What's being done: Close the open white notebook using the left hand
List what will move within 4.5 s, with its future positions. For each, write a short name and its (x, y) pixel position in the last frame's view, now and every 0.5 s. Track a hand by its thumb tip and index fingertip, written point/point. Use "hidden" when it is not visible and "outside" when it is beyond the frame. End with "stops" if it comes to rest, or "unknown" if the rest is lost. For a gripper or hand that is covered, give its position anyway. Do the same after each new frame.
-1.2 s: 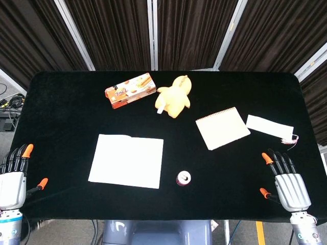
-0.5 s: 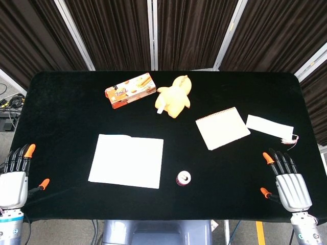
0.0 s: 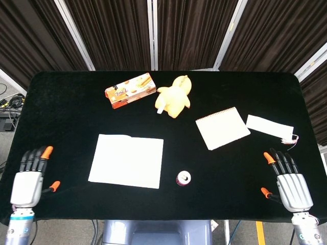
white notebook: (127, 161) (127, 161) (127, 161) (127, 161) (128, 159) (130, 157) (136, 157) (143, 159) stops
left hand: (59, 182)/(51, 147) (82, 184)/(86, 152) (94, 184)/(102, 155) (100, 183)/(109, 155) (104, 181)/(113, 155) (107, 178)/(116, 154) (114, 173)/(123, 149) (120, 167)/(129, 143) (109, 170)/(115, 142) (89, 175)/(92, 142)

